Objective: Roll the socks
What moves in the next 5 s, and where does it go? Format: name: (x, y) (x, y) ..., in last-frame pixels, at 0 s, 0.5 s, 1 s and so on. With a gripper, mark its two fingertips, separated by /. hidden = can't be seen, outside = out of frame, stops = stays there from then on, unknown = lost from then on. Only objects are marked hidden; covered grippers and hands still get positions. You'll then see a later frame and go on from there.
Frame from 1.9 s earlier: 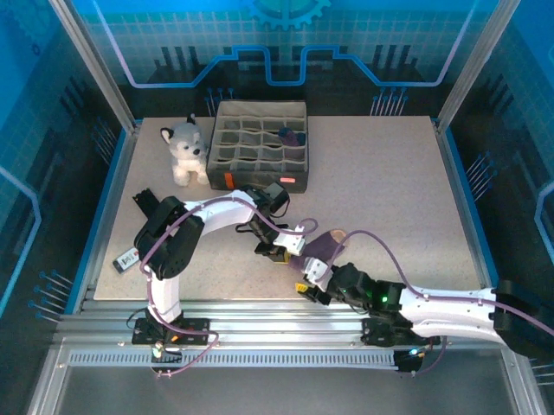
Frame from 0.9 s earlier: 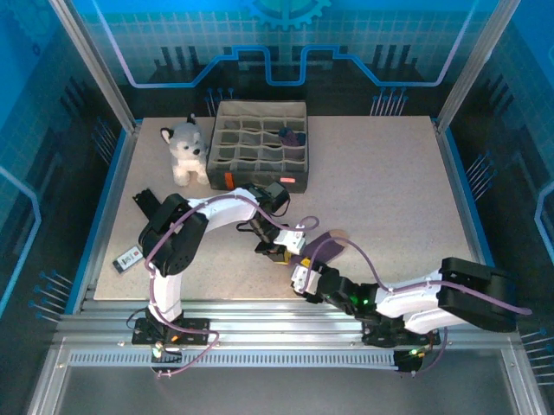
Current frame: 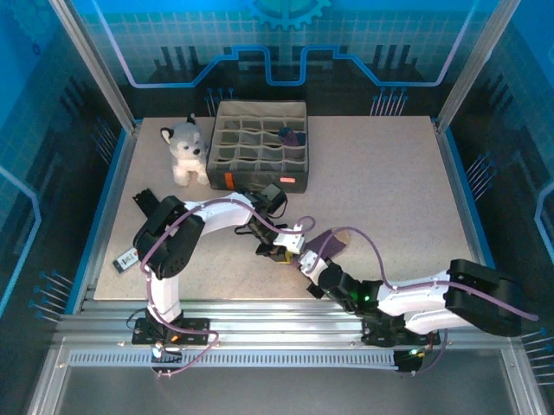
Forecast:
robot's left gripper: (289, 260)/(288, 261) (294, 252)/(294, 253) (282, 255)/(282, 256) (286, 250)/(286, 251) (289, 243)/(288, 248) (281, 241)/(279, 253) (296, 244)/(291, 257) (301, 245)/(297, 256) (302, 257)/(302, 259) (308, 261)/(308, 261) (304, 262)/(304, 262)
robot's right gripper: (305, 265)/(306, 265) (315, 256)/(316, 256) (301, 262)/(301, 262) (307, 257)/(307, 257) (312, 257)/(312, 257) (313, 258)/(313, 258) (314, 258)/(314, 258) (316, 259)/(316, 259) (326, 257)/(326, 257) (333, 259)/(333, 259) (331, 259)/(340, 260)

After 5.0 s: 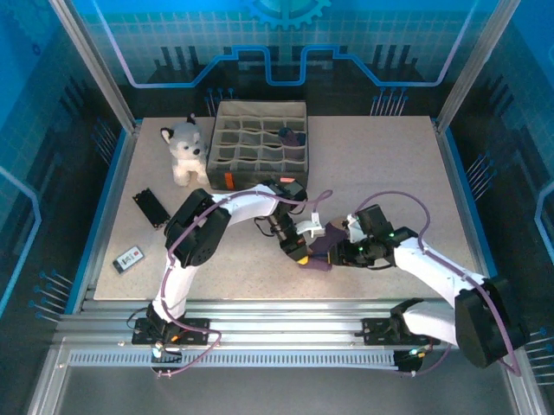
purple sock with tan toe: (323, 245) (322, 245) (321, 247) (319, 247) (318, 247) (314, 246) (312, 247) (312, 247) (313, 247) (315, 247) (316, 252)
robot's left gripper: (304, 262)/(304, 262) (303, 262)/(303, 262) (301, 261)/(301, 261) (300, 258)/(300, 258) (299, 258)/(299, 258) (295, 254)/(297, 257) (290, 246)/(289, 256) (293, 252)/(289, 265) (298, 245)/(293, 257) (299, 248)/(298, 250) (300, 258)/(300, 259)
robot's right gripper: (331, 259)/(340, 260) (318, 258)/(329, 253) (312, 260)/(323, 252) (310, 260)/(320, 254) (311, 260)/(319, 256) (312, 253)/(313, 253) (310, 252)/(311, 252) (310, 252)/(311, 252) (310, 252)/(310, 252) (310, 252)/(311, 252) (317, 251)/(325, 252)

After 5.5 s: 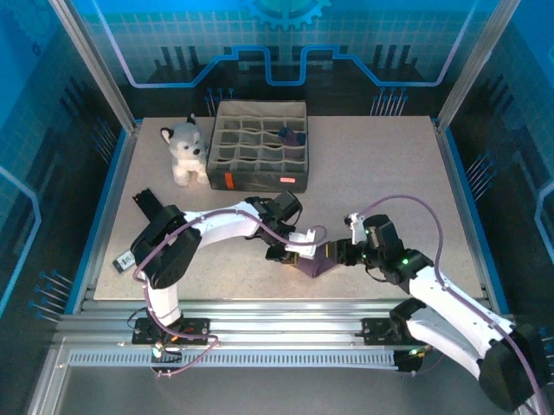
purple sock with tan toe: (318, 257) (305, 267) (300, 273) (299, 273) (303, 272) (302, 271) (297, 271) stops
robot's left gripper: (294, 260)/(294, 261) (283, 266)/(283, 268) (282, 269)/(282, 271) (283, 269)/(282, 270) (283, 268)/(283, 269) (283, 268)/(282, 270) (281, 269)/(281, 270) (279, 267)/(279, 269) (276, 246)/(276, 255) (287, 217)/(289, 225) (315, 254)/(317, 261)
robot's right gripper: (328, 247)/(337, 246) (310, 272)/(320, 260) (299, 284)/(309, 267) (295, 278)/(306, 260) (305, 262)/(320, 245) (298, 277)/(310, 259) (288, 277)/(297, 262) (289, 272)/(289, 271) (291, 274)/(291, 273) (290, 279)/(290, 278) (290, 280)/(290, 279)

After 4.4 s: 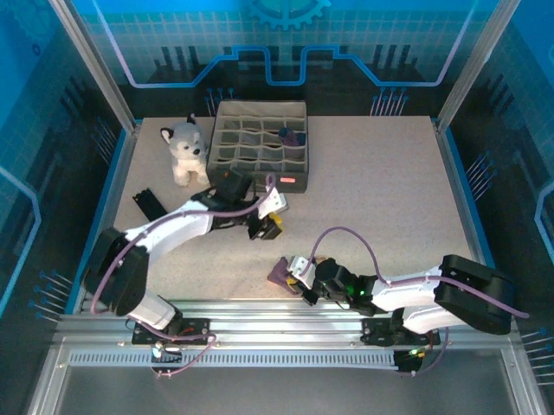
purple sock with tan toe: (294, 273) (294, 273) (295, 266) (295, 255) (293, 252) (293, 252) (293, 252) (294, 252) (295, 252) (298, 252) (300, 251)
robot's left gripper: (280, 223)/(283, 231) (313, 247)/(315, 254) (315, 258)/(318, 264) (297, 231)/(302, 236) (292, 225)/(297, 230) (282, 215)/(287, 220) (271, 233)/(270, 247) (289, 248)/(284, 265) (294, 257)/(288, 270) (291, 268)/(290, 269) (295, 264)/(294, 267)
robot's right gripper: (290, 279)/(291, 278) (290, 279)/(290, 279) (291, 280)/(291, 280) (296, 272)/(296, 272) (293, 272)/(293, 271) (293, 273)/(293, 273) (296, 271)/(296, 271) (297, 271)/(297, 270) (297, 270)/(298, 270) (303, 267)/(303, 267) (309, 260)/(309, 259)

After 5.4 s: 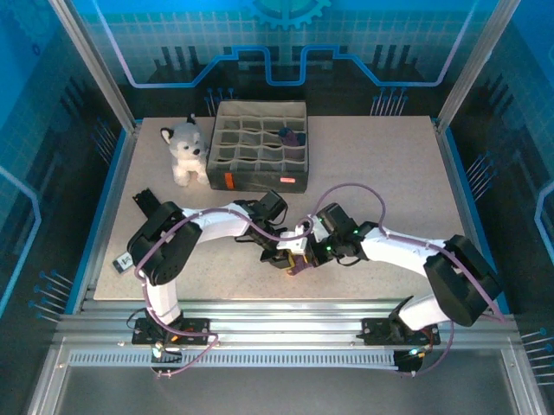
purple sock with tan toe: (300, 249) (299, 246) (299, 242) (302, 239) (303, 236) (303, 236) (300, 240) (295, 248) (292, 252) stops
robot's left gripper: (294, 261)/(292, 267) (287, 257)/(284, 268) (295, 257)/(290, 270) (296, 248)/(291, 262) (293, 247)/(293, 248) (291, 249)/(291, 250) (286, 255)/(286, 256) stops
robot's right gripper: (308, 256)/(308, 256) (303, 253)/(304, 253) (302, 251)/(302, 251) (302, 248)/(303, 248) (301, 248)/(301, 248) (304, 251)/(312, 250) (319, 260)/(328, 254) (298, 274)/(306, 257) (291, 272)/(299, 253) (291, 268)/(296, 257) (296, 262)/(297, 261)

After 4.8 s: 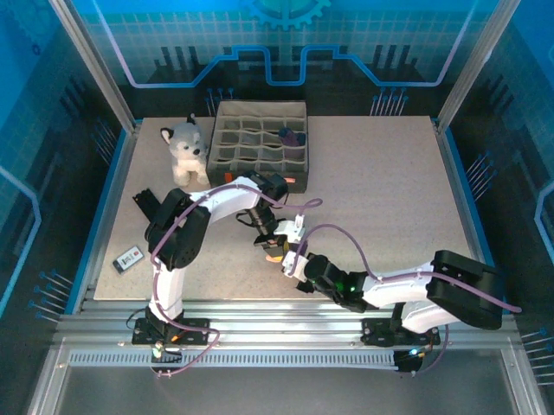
robot's left gripper: (284, 258)/(284, 259) (288, 250)/(288, 251) (278, 238)/(278, 241) (279, 247)/(274, 262) (290, 241)/(283, 260) (289, 255)/(288, 256) (288, 261)/(288, 262) (291, 257)/(290, 258) stops
robot's right gripper: (294, 262)/(294, 261) (297, 263)/(297, 262) (295, 262)/(296, 262) (296, 255)/(297, 255) (296, 258)/(296, 258) (300, 259)/(302, 258) (312, 241)/(320, 237) (305, 265)/(313, 257) (298, 267)/(308, 257) (302, 261)/(312, 253) (306, 259)/(317, 249)

